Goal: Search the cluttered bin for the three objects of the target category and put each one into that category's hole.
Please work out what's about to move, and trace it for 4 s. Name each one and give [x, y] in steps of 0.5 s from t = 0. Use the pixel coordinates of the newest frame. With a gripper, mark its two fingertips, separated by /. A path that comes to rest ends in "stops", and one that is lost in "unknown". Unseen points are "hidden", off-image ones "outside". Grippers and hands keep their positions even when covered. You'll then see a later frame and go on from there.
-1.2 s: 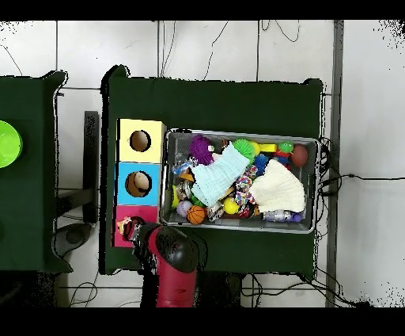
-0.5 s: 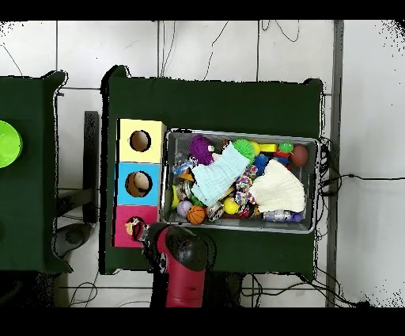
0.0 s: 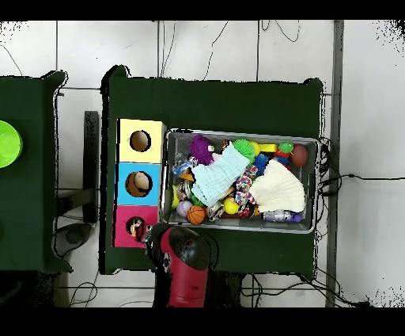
gripper: [142, 229]/[142, 229] [141, 230]/[141, 230] [140, 230]/[140, 230] [140, 229]/[140, 229] [133, 226]/[144, 225] [133, 226]/[144, 225] [141, 229]/[141, 229] [144, 228]/[144, 228] [153, 219]/[153, 219]

